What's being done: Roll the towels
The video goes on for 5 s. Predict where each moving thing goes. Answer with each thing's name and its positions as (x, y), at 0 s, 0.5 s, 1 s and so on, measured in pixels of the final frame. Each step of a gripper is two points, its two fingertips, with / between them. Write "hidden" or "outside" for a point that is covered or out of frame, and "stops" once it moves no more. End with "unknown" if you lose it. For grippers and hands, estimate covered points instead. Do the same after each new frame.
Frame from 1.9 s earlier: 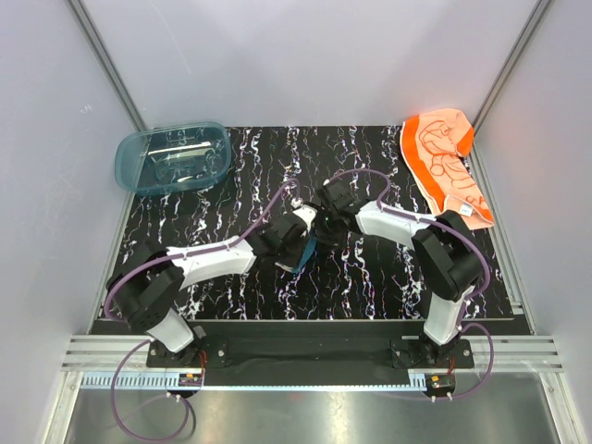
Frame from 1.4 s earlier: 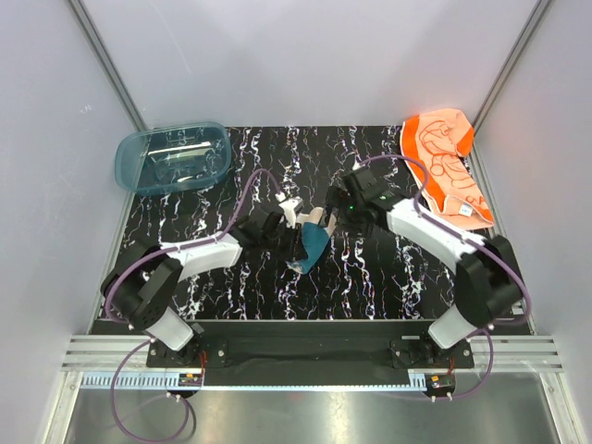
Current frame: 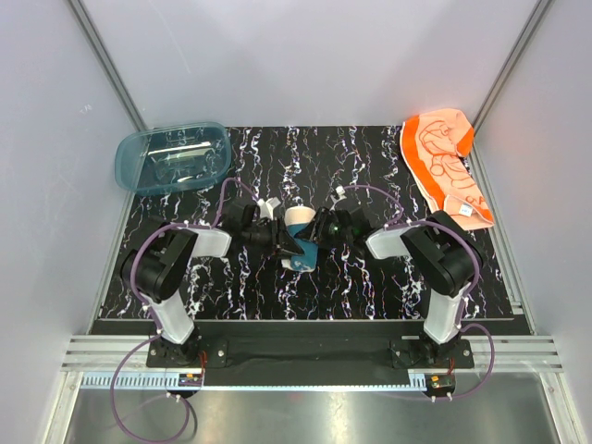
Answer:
teal and cream rolled towel: (300, 239) (302, 229) (302, 213) (301, 207) (298, 204) (295, 199) (298, 201) (287, 200) (263, 187) (239, 169) (215, 151)
robot's left gripper: (299, 257)/(305, 254) (280, 249)/(298, 244) (271, 230)/(287, 223) (280, 215)/(287, 211) (281, 213)/(288, 211) (290, 210)/(294, 209) (302, 210)/(302, 210) (297, 223)/(298, 223) (234, 164)/(237, 162) (209, 131)/(212, 128) (213, 159)/(216, 155)
robot's right gripper: (297, 237)/(303, 240) (297, 234)/(303, 236) (298, 208)/(304, 210) (296, 205)/(302, 208) (292, 203)/(296, 206) (288, 195)/(291, 197) (292, 195)/(295, 197) (295, 197)/(314, 202) (317, 190)/(341, 198) (316, 214)/(340, 220) (311, 216)/(334, 222)

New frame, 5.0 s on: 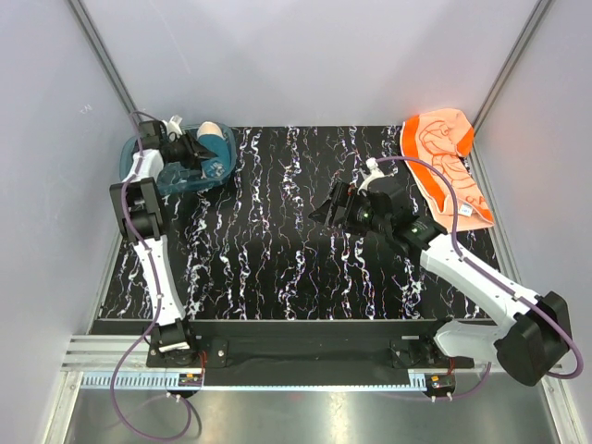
orange Doraemon towel: (445, 169) (445, 169) (445, 169) (445, 169) (445, 169) (445, 169) (445, 169) (445, 169) (445, 169) (443, 169) (406, 183)
robot's left gripper: (213, 160)/(216, 156) (209, 171)/(221, 159) (187, 162)/(197, 145) (168, 149)/(182, 130) (223, 203)/(246, 199) (224, 244)/(248, 242) stops
robot's right gripper: (311, 216)/(334, 222) (309, 217)/(333, 224) (309, 214)/(333, 220) (346, 179)/(372, 191) (431, 177)/(454, 196) (440, 179)/(464, 194) (436, 200)/(458, 214) (446, 212)/(451, 215) (437, 211)/(456, 223) (446, 215)/(446, 215) (353, 179)/(353, 179)

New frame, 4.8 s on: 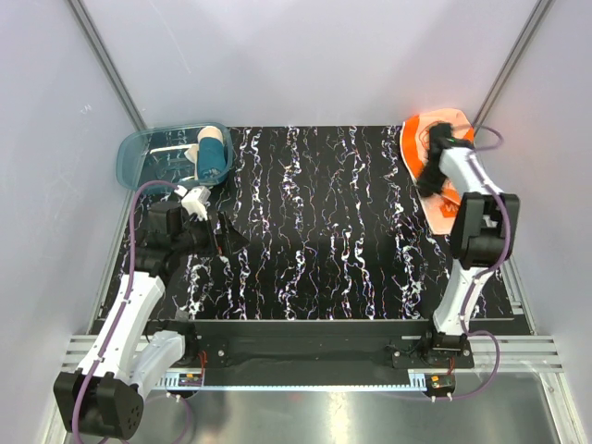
orange Doraemon towel: (442, 169) (361, 202) (353, 227) (350, 228) (350, 228) (351, 228) (352, 210) (364, 224) (376, 240) stops
robot's left gripper: (224, 242)/(248, 241) (218, 239)/(244, 238) (247, 233)/(272, 232) (249, 262)/(273, 260) (292, 285)/(319, 289) (320, 275)/(320, 275) (328, 224)/(328, 224) (407, 223)/(407, 223) (396, 259)/(425, 276) (315, 172)/(343, 174) (315, 168)/(335, 162)
robot's right gripper: (422, 198)/(422, 198) (337, 250)/(337, 250) (332, 258)/(340, 259) (332, 196)/(363, 204) (344, 213)/(376, 220) (354, 228)/(385, 235) (350, 273)/(377, 279) (435, 202)/(461, 225) (432, 213)/(461, 238) (408, 225)/(440, 245) (394, 229)/(427, 245)

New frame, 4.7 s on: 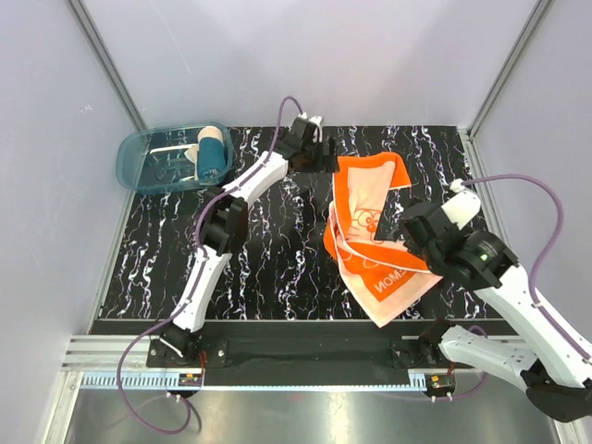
orange Doraemon towel: (377, 241) (377, 241) (377, 241) (345, 248) (336, 248) (335, 248) (335, 248) (332, 248) (328, 250) (336, 247) (331, 170)
robot's left gripper: (314, 170)/(339, 169) (324, 174)/(341, 168) (343, 184)/(343, 184) (279, 205)/(279, 205) (237, 244)/(262, 230) (228, 231)/(250, 216) (246, 216)/(246, 216) (234, 216)/(234, 216) (220, 225)/(220, 225) (219, 225)/(219, 225) (230, 95)/(230, 95)
robot's right gripper: (397, 228)/(429, 245) (394, 228)/(428, 243) (400, 229)/(432, 245) (388, 238)/(418, 253) (404, 230)/(432, 249) (407, 230)/(434, 248) (408, 228)/(434, 247) (418, 233)/(440, 255) (417, 237)/(432, 253) (428, 232)/(428, 232) (441, 110)/(441, 110)

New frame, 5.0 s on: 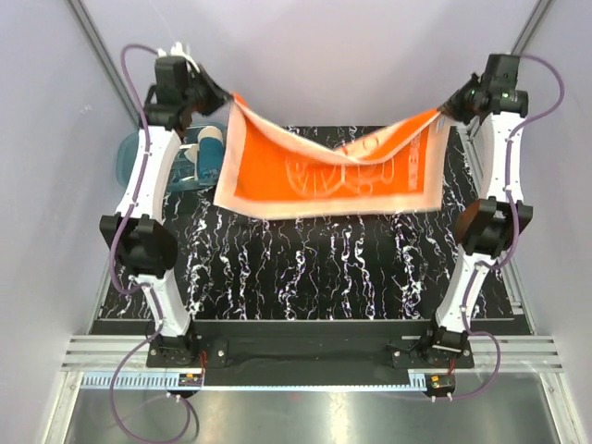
orange Doraemon towel: (331, 169) (333, 138) (333, 228) (333, 242) (333, 243) (334, 243) (335, 238) (336, 226) (337, 216) stops
robot's left gripper: (230, 95)/(230, 95) (217, 162)/(217, 162) (221, 255)/(221, 255) (220, 254)/(220, 254) (218, 253)/(218, 253) (215, 251)/(215, 251) (214, 249)/(214, 249) (215, 207)/(215, 207) (221, 179)/(221, 179) (220, 184)/(220, 184) (211, 190)/(229, 179)
robot's right gripper: (441, 109)/(441, 109) (445, 180)/(445, 180) (442, 251)/(442, 251) (439, 256)/(439, 256) (438, 258)/(438, 258) (453, 257)/(453, 257) (456, 256)/(456, 256) (458, 224)/(458, 224) (451, 193)/(451, 193) (445, 192)/(445, 192) (436, 184)/(444, 199)

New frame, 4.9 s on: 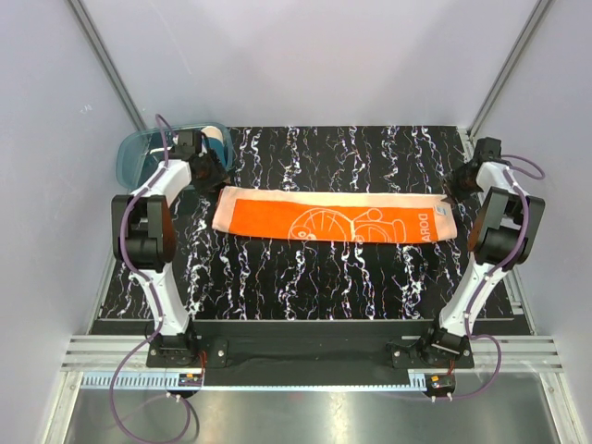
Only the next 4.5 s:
robot's left gripper: (213, 189)/(228, 181) (198, 181)/(219, 169) (198, 233)/(224, 222) (196, 234)/(223, 225) (196, 235)/(224, 227) (197, 236)/(224, 228) (199, 237)/(226, 229) (202, 238)/(229, 230) stops
robot's right gripper: (437, 188)/(443, 199) (448, 171)/(463, 193) (427, 220)/(442, 244) (430, 231)/(441, 256) (441, 233)/(448, 256) (446, 233)/(449, 247) (449, 238)/(449, 238) (476, 214)/(476, 214) (419, 177)/(419, 177) (343, 164)/(343, 164)

